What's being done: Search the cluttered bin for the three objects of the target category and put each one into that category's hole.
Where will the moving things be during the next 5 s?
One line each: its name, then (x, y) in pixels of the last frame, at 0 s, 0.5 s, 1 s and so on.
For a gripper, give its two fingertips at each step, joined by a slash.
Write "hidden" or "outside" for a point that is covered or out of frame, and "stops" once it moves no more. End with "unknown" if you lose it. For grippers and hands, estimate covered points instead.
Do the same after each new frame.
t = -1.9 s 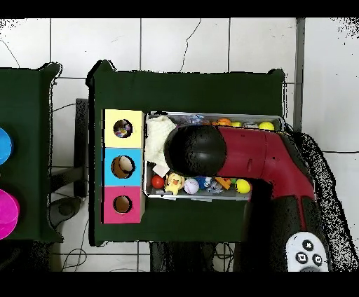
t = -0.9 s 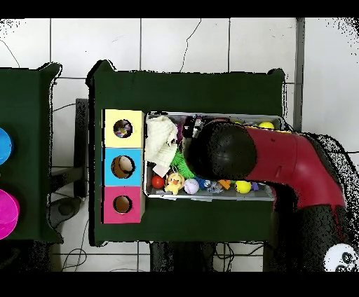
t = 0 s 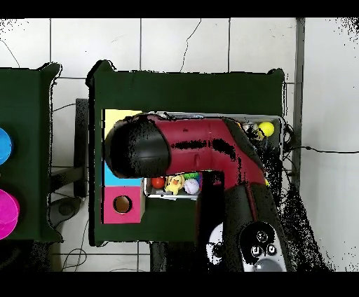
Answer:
multicolored patterned cloth: hidden hidden hidden (129, 120) (132, 119) stops
gripper: (154, 119)/(154, 119) (128, 118)/(128, 118) (120, 115)/(120, 115) (125, 107)/(125, 107) (134, 111)/(134, 111) (137, 119)/(137, 119) (139, 120)/(139, 120) (139, 113)/(139, 113) (138, 116)/(138, 116) (138, 123)/(138, 123) (137, 121)/(137, 121)

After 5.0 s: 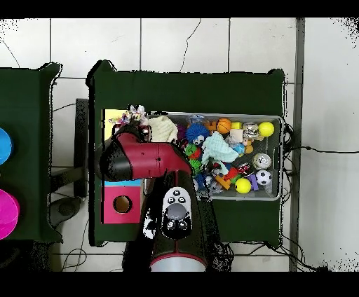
multicolored patterned cloth: (134, 118) (128, 120) (124, 123) (123, 123) (123, 124) (124, 124) (126, 122) stops
gripper: (137, 121)/(137, 121) (131, 125)/(131, 125) (124, 132)/(124, 132) (123, 131)/(123, 131) (116, 133)/(116, 133) (116, 132)/(116, 132) (123, 130)/(123, 130) (128, 131)/(128, 131) (124, 130)/(136, 132) (124, 130)/(136, 131) (120, 128)/(133, 130)

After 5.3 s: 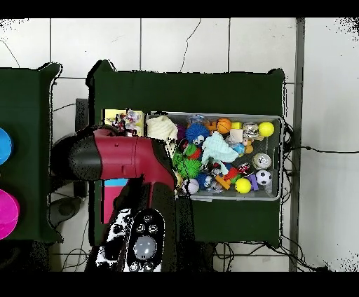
multicolored patterned cloth: (127, 122) (130, 120) (134, 114) stops
gripper: (118, 128)/(131, 129) (117, 116)/(130, 118) (115, 101)/(129, 102) (116, 95)/(129, 97) (117, 93)/(131, 95) (125, 94)/(138, 96) (129, 96)/(142, 97) (131, 95)/(144, 97) (138, 96)/(138, 96) (138, 96)/(138, 96) (141, 101)/(141, 101)

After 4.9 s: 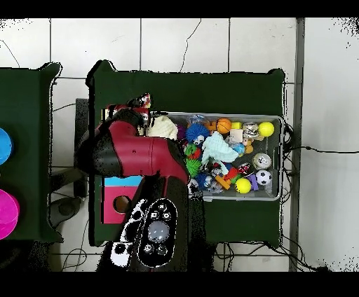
multicolored patterned cloth: (134, 113) (134, 113) (134, 113) (134, 114) (134, 115) (132, 116) (128, 117) (126, 120) (125, 122) (123, 126) (123, 126)
gripper: (139, 99)/(139, 99) (141, 102)/(141, 102) (139, 104)/(139, 104) (139, 105)/(139, 105) (141, 111)/(141, 111) (139, 113)/(139, 113) (129, 114)/(129, 114) (128, 121)/(128, 121) (128, 122)/(128, 122) (127, 125)/(127, 125) (133, 134)/(133, 134)

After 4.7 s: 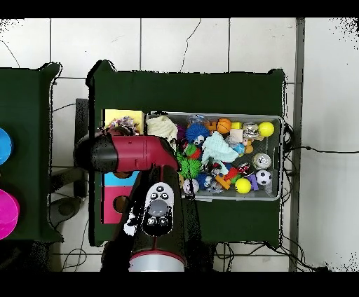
gripper: (131, 130)/(131, 130) (134, 139)/(134, 139) (133, 143)/(133, 143) (129, 138)/(129, 138) (125, 122)/(125, 122) (122, 105)/(122, 105) (126, 97)/(126, 97) (129, 104)/(129, 104) (130, 110)/(130, 110) (133, 116)/(133, 116) (135, 128)/(135, 128)

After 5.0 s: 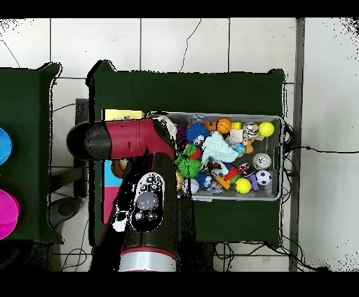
gripper: (135, 128)/(135, 128) (130, 125)/(130, 125) (123, 127)/(123, 127) (124, 125)/(124, 125) (127, 123)/(127, 123) (129, 122)/(129, 122) (129, 122)/(129, 122) (125, 123)/(125, 123) (122, 117)/(122, 117) (120, 113)/(120, 113) (119, 111)/(119, 111)

